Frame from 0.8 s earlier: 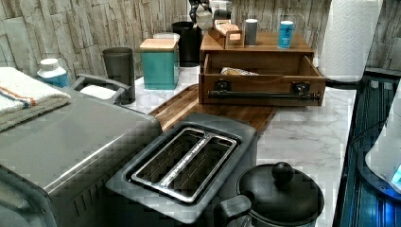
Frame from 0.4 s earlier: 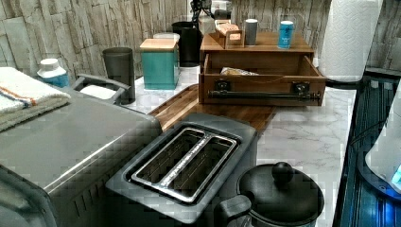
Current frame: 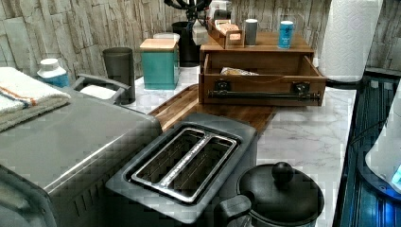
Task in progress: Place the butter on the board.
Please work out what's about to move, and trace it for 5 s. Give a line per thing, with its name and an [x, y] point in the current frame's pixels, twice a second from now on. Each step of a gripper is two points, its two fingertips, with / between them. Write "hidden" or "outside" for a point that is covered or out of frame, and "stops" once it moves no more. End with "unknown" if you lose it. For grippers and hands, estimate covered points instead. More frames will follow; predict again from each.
stick of butter: [199, 33] [202, 59] [204, 84] [208, 102] hidden hidden hidden hidden hidden hidden hidden
black robot gripper: [190, 33]/[206, 26] [192, 59]/[208, 52] [193, 85]/[211, 78] [196, 105]/[215, 97] [195, 115]/[214, 108] [195, 124]/[214, 118] [200, 130]/[219, 125] [192, 128]/[226, 126] [187, 126]/[230, 126] stops

